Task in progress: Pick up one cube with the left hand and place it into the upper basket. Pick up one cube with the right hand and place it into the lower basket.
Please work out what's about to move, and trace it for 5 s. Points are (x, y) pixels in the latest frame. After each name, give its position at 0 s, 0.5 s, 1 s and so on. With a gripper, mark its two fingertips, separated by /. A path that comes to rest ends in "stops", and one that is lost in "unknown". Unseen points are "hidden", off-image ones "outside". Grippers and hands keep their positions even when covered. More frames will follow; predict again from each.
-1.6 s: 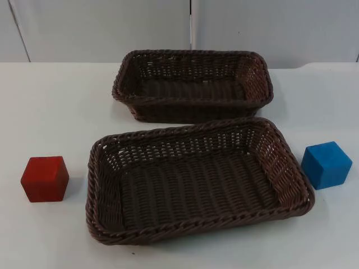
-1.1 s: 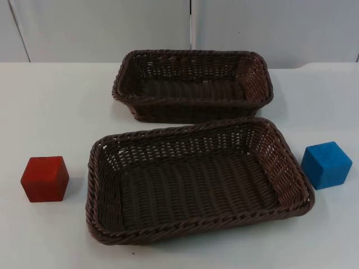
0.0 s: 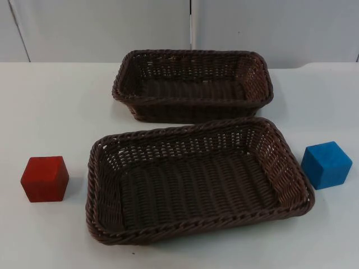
red cube: (45, 179) (45, 179) (45, 179) (45, 179) (45, 179) (45, 179) (45, 179) (43, 179) (37, 163) (25, 104) (13, 49)
robot's left gripper: outside outside outside outside/(45, 80) outside/(56, 130) (11, 169)/(65, 166) (16, 175)/(67, 173) (18, 181)/(68, 180) (29, 179)/(57, 178) (13, 95)/(44, 93) outside/(26, 39)

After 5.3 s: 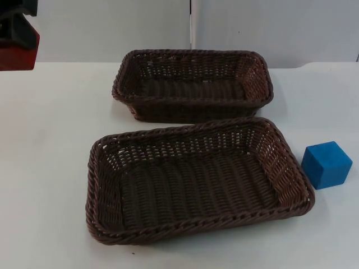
red cube: (12, 47) (12, 46) (15, 40) (55, 17) (116, 17) (164, 36) (183, 66) (183, 83) (185, 84) (187, 83) (188, 83)
robot's left gripper: outside/(26, 38) outside/(26, 38) outside/(27, 32) (38, 10)/(67, 8) (117, 13)/(141, 12) (157, 34)/(178, 32) (182, 63)/(203, 62) (178, 84)/(197, 85) (178, 85)/(197, 86) (178, 85)/(204, 85) (179, 28)/(208, 26)

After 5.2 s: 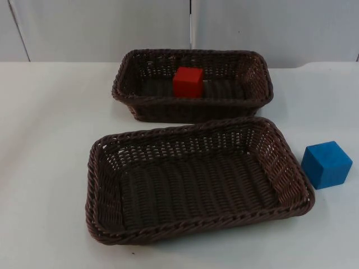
robot's left gripper: outside outside outside outside outside outside outside/(49, 11) outside outside stops

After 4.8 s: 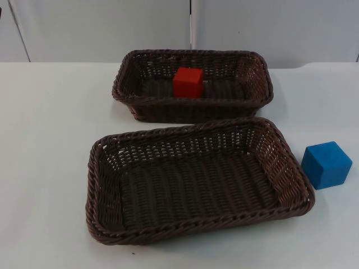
robot's right gripper: outside outside outside outside outside outside outside (337, 139)/outside (314, 154)/outside (300, 175)/(343, 166) (310, 174)/(333, 170)

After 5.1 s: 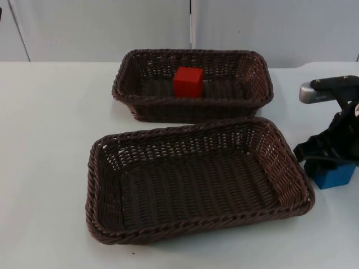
blue cube: (330, 165) (354, 101) hidden hidden hidden (347, 37) (313, 49) (286, 71) (244, 109) (214, 140) (202, 163)
robot's right gripper: (311, 175)/(335, 171) (335, 108)/outside outside outside outside (324, 44)/(354, 37) (279, 59)/(307, 49) (266, 79)/(294, 69) (212, 106)/(237, 92) (197, 155)/(219, 141) (181, 172)/(203, 158)

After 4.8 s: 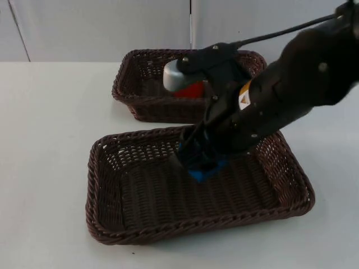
blue cube: (204, 154) (200, 177) (202, 184) stops
robot's right gripper: (185, 162)/(207, 149) (183, 185)/(204, 172) (184, 194)/(205, 181) (180, 195)/(210, 176) (181, 86)/(218, 71) (199, 12)/(241, 0) (211, 0)/outside (256, 11)/outside (312, 46)/(350, 26) outside outside

